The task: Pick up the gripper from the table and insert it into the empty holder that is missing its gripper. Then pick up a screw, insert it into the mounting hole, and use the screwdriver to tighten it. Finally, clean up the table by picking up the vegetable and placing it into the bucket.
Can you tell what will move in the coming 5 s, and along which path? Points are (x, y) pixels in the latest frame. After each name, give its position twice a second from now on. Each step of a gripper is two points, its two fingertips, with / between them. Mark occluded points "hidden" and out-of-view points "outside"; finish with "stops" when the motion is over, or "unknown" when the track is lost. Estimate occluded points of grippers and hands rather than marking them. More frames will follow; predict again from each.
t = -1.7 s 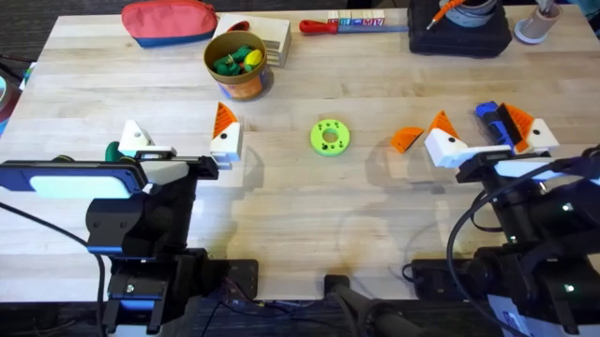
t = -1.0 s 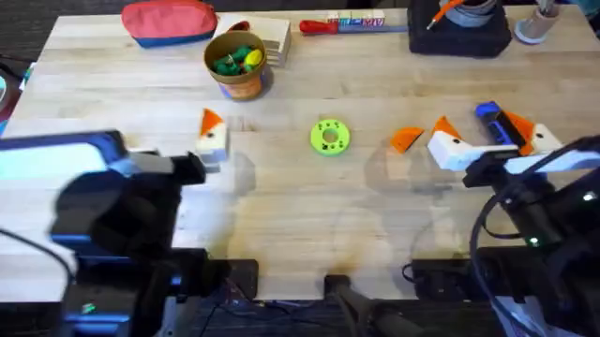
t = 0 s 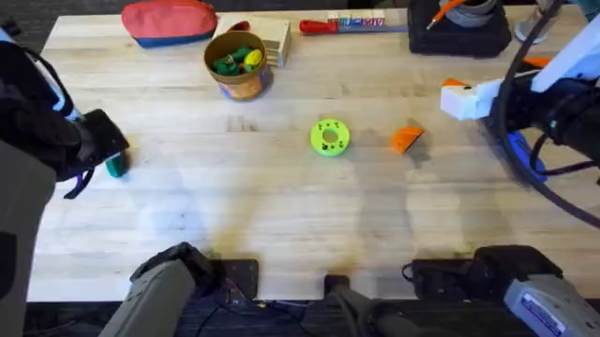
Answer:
left gripper: (62, 126)/(125, 124) (130, 87)/(219, 96) (182, 58)/(288, 82) (213, 66)/(314, 111) (243, 106)/(325, 160) (257, 125)/(330, 180) (260, 126)/(332, 183) (262, 131)/(332, 183) stops
right gripper: (446, 80)/(521, 59) (446, 80)/(520, 59) (446, 81)/(519, 59) (446, 81)/(518, 59) (446, 81)/(518, 59) (446, 81)/(518, 59) (446, 81)/(518, 59) (419, 98)/(480, 73) (392, 122)/(439, 94) (395, 145)/(429, 118) (403, 144)/(419, 130)

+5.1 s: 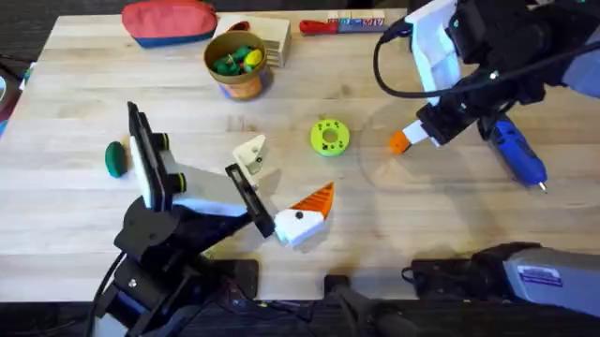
orange gripper fingertip: (405, 139) (417, 70) (347, 111) (298, 140) (286, 146) (279, 144) (270, 145) stops
left gripper: (263, 135)/(333, 182) (263, 135)/(333, 182) (263, 135)/(333, 182) (263, 135)/(333, 182) (263, 134)/(332, 180) (260, 133)/(331, 177) (257, 132)/(328, 172) (267, 134)/(327, 170) (293, 139)/(329, 174) stops
right gripper: (405, 141)/(414, 133) (418, 63)/(426, 58) (354, 102)/(360, 108) (312, 128)/(317, 140) (302, 132)/(307, 144) (291, 130)/(297, 142) (277, 132)/(284, 143) (264, 135)/(275, 149) (260, 132)/(283, 153) (286, 131)/(310, 139) (325, 145)/(344, 128)

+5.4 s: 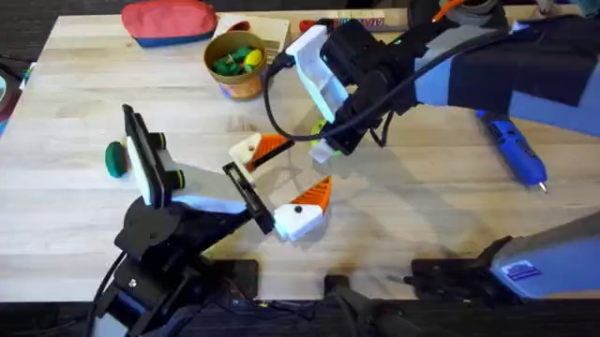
orange gripper fingertip: (268, 149) (268, 149) (268, 149) (269, 147) (270, 147) (270, 147) (270, 147) (270, 147) (284, 163) (289, 168) (289, 168)
small black screw: hidden hidden hidden hidden hidden hidden hidden (253, 147) (265, 164) (268, 169) (268, 169)
left gripper: (293, 139)/(330, 175) (293, 139)/(330, 175) (293, 139)/(330, 175) (296, 139)/(331, 179) (297, 139)/(332, 181) (297, 139)/(332, 181) (297, 139)/(332, 182) (297, 139)/(332, 182) (309, 154)/(318, 165) (312, 158)/(314, 160) (312, 158)/(314, 160)
right gripper: (321, 154)/(334, 140) (323, 148)/(327, 144) (331, 118)/(335, 114) (278, 119)/(282, 115) (253, 140)/(257, 136) (247, 152)/(255, 139) (273, 153)/(294, 124) (350, 143)/(387, 99) (359, 164)/(391, 128) (429, 121)/(463, 96) (479, 124)/(511, 101)

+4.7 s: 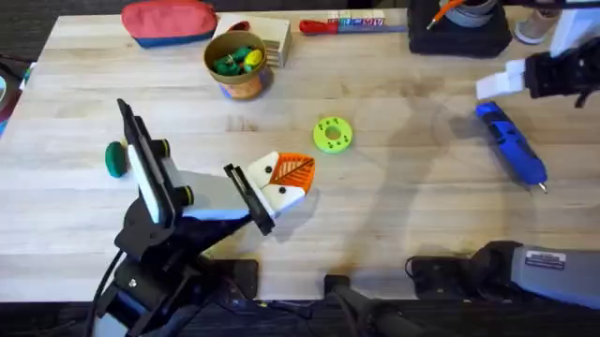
blue electric screwdriver: (512, 145) (512, 145) (512, 146) (502, 136) (511, 85) (467, 65) (387, 65) (307, 65) (271, 71) (271, 78) (264, 79)
right gripper: (480, 97)/(514, 75) (479, 142)/(510, 118) (482, 134)/(505, 119) (486, 116)/(512, 107) (503, 61)/(527, 51) (458, 37)/(482, 23) (370, 33)/(398, 15) (283, 29)/(313, 7) (244, 59)/(274, 37) (245, 69)/(273, 46) (237, 71)/(265, 50)

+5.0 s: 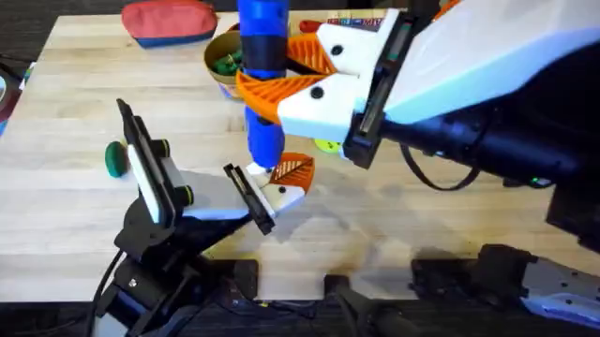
orange gripper fingertip: (289, 168) (289, 168) (289, 168) (289, 168) (289, 168) (289, 168) (289, 168) (273, 152) hidden hidden hidden
small black screw: (268, 169) (268, 169) (268, 169) (268, 169) (268, 169) (268, 169) (268, 169) (255, 153) hidden hidden hidden
blue electric screwdriver: (264, 79) (264, 79) (262, 79) (274, 71) (341, 33) (412, 86) (401, 100) (397, 101) stops
left gripper: (312, 158)/(314, 160) (312, 158)/(314, 160) (312, 158)/(314, 160) (312, 158)/(314, 160) (312, 158)/(314, 160) (312, 158)/(314, 160) (312, 158)/(314, 160) (298, 142)/(325, 171) (247, 125)/(309, 150) (164, 123)/(235, 123) (103, 149)/(165, 131)
right gripper: (237, 71)/(265, 50) (237, 71)/(265, 50) (235, 72)/(263, 50) (248, 62)/(275, 41) (321, 10)/(344, 1) (405, 101)/(410, 75) (370, 125)/(382, 68) (373, 103)/(410, 71) (366, 91)/(418, 73) (361, 89)/(416, 73) (360, 89)/(415, 73)

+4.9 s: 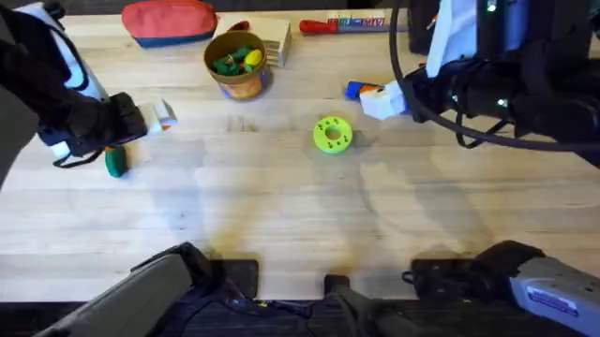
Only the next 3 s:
green toy vegetable: (116, 159) (116, 159) (116, 159) (111, 155) (117, 121) (198, 59) (235, 53)
left gripper: (105, 147)/(169, 128) (94, 158)/(151, 142) (89, 167)/(134, 154) (102, 160)/(122, 157) (106, 127)/(128, 125) (185, 68)/(207, 66) (214, 49)/(256, 47)
right gripper: (361, 88)/(416, 72) (358, 92)/(410, 76) (356, 95)/(405, 80) (356, 95)/(405, 80) (356, 95)/(405, 80) (356, 95)/(405, 80) (363, 95)/(413, 78)

